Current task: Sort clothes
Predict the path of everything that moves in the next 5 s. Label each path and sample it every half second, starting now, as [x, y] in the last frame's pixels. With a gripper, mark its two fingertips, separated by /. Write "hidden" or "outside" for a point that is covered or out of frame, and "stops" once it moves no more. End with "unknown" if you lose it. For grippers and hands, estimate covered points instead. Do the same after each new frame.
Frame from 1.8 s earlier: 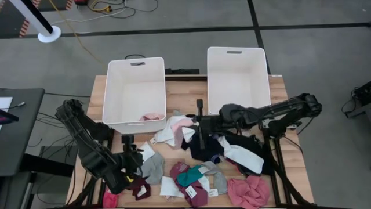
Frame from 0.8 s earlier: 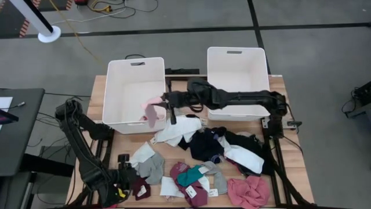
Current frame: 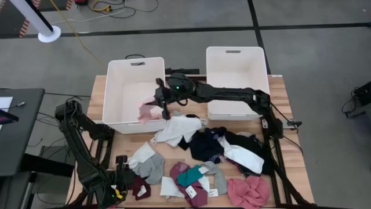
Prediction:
light pink sock: [147, 110] [151, 106] [152, 102] [157, 105] stops
robot's left gripper: [135, 173]/[134, 181] [135, 173]/[134, 181] [135, 173]/[134, 182] [135, 173]/[135, 181] [136, 172]/[135, 181] [136, 172]/[135, 181] [136, 172]/[135, 181] [138, 172]/[137, 180] [141, 171]/[140, 179] [143, 172]/[142, 180] [144, 170]/[144, 179]
robot's right gripper: [145, 104]/[145, 104] [148, 107]/[148, 101] [152, 104]/[151, 93] [157, 112]/[156, 102] [162, 108]/[161, 98] [170, 126]/[166, 116] [193, 176]/[184, 167] [200, 195]/[193, 185] [202, 206]/[195, 197] [201, 196]/[196, 189] [199, 189]/[199, 188]

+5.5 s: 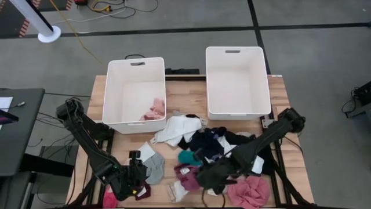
mauve garment: [190, 176] [191, 161] [191, 167] [188, 173] [187, 174] [187, 173] [188, 168] [188, 153] [186, 139] [182, 136] [162, 117]
white sock: [185, 186] [198, 171] hidden hidden [195, 178] stops
robot's left gripper: [147, 168]/[147, 176] [148, 167]/[147, 176] [148, 168]/[147, 176] [148, 168]/[147, 176] [149, 168]/[148, 177] [149, 169]/[148, 177] [156, 165]/[155, 173] [172, 145]/[175, 158] [188, 128]/[192, 145] [184, 131]/[185, 132] [160, 105]/[160, 105]
robot's right gripper: [195, 174]/[195, 174] [197, 165]/[197, 164] [196, 172]/[192, 164] [193, 181]/[189, 174] [191, 175]/[185, 166] [189, 170]/[189, 170] [187, 163]/[187, 163] [187, 142]/[187, 142] [184, 141]/[184, 141] [189, 148]/[188, 147] [197, 149]/[195, 143]

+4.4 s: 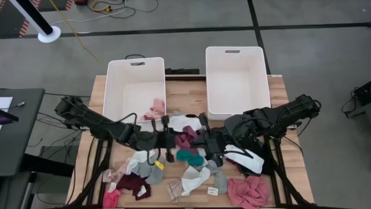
mauve garment: [186, 139] [166, 121] [148, 95] [139, 98] [139, 107] stops
robot's left gripper: [188, 133]/[188, 135] [164, 112]/[165, 112] [144, 81]/[144, 81] [138, 81]/[138, 81] [141, 99]/[142, 99] [137, 98]/[140, 103] [138, 89]/[141, 96] [142, 96]/[144, 104] [159, 120]/[158, 130] [171, 144]/[168, 153] [176, 159]/[173, 168]
robot's right gripper: [187, 147]/[187, 146] [195, 148]/[193, 143] [207, 151]/[204, 142] [218, 166]/[214, 157] [224, 176]/[220, 167] [230, 181]/[226, 172] [232, 177]/[229, 168] [242, 190]/[240, 182] [246, 204]/[246, 194] [247, 204]/[247, 191] [246, 195]/[246, 188]

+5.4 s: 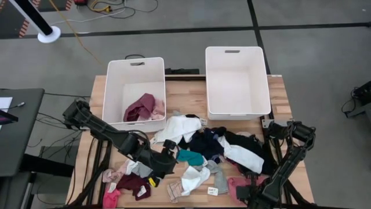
rose pink garment: [248, 191] [246, 191] [242, 191] [230, 186] [211, 175] [198, 168] [195, 167] [195, 168] [195, 166] [191, 161] [169, 137]
robot's left gripper: [178, 163]/[174, 172] [178, 164]/[174, 173] [175, 166]/[171, 174] [176, 166]/[171, 174] [185, 161]/[181, 169] [197, 152]/[192, 169] [203, 152]/[197, 170] [201, 156]/[199, 161] [199, 158]/[199, 158] [194, 153]/[194, 153] [172, 129]/[172, 129]
robot's right gripper: [246, 193]/[246, 192] [245, 194]/[245, 193] [244, 192]/[244, 191] [233, 184]/[233, 184] [214, 171]/[213, 170] [202, 161]/[202, 160] [194, 163]/[194, 162] [194, 165]/[193, 163] [199, 164]/[197, 159] [212, 161]/[210, 149] [213, 169]/[210, 156]

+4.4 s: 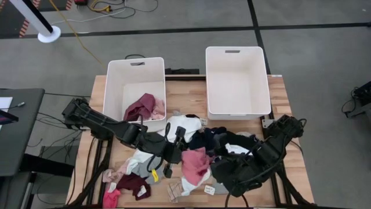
rose pink garment: [196, 165] [174, 142] [152, 118] [138, 103] [131, 94] [135, 94] [141, 95] [143, 97] [145, 99] stops
robot's left gripper: [196, 156]/[196, 156] [178, 136]/[178, 136] [149, 109]/[149, 109] [130, 93]/[130, 93] [127, 87]/[127, 87] [130, 90]/[130, 90] [136, 91]/[136, 91] [138, 91]/[139, 92] [137, 89]/[141, 94] [138, 82]/[142, 88] [130, 96]/[131, 104]
robot's right gripper: [210, 161]/[207, 151] [214, 166]/[212, 154] [206, 188]/[201, 177] [197, 187]/[191, 178] [197, 187]/[191, 178] [200, 182]/[194, 174] [216, 184]/[209, 175] [223, 180]/[216, 171] [228, 166]/[223, 158] [233, 158]/[229, 150] [233, 157]/[228, 149]

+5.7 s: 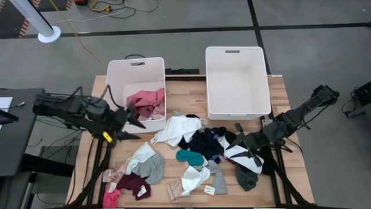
robot's left gripper: [147, 129]/[143, 139] [147, 149]/[142, 159] [139, 161]/[134, 171] [140, 169]/[135, 179] [145, 172]/[141, 182] [147, 174]/[144, 184] [150, 173]/[147, 183] [153, 172]/[151, 182] [155, 172]/[153, 180] [155, 175]/[155, 177] [163, 175]/[163, 175]
robot's right gripper: [229, 158]/[226, 150] [227, 163]/[223, 155] [227, 174]/[223, 166] [218, 174]/[214, 166] [213, 177]/[210, 170] [211, 183]/[208, 176] [207, 189]/[204, 182] [203, 188]/[200, 181] [201, 186]/[198, 180] [201, 186]/[198, 179] [197, 184]/[194, 177]

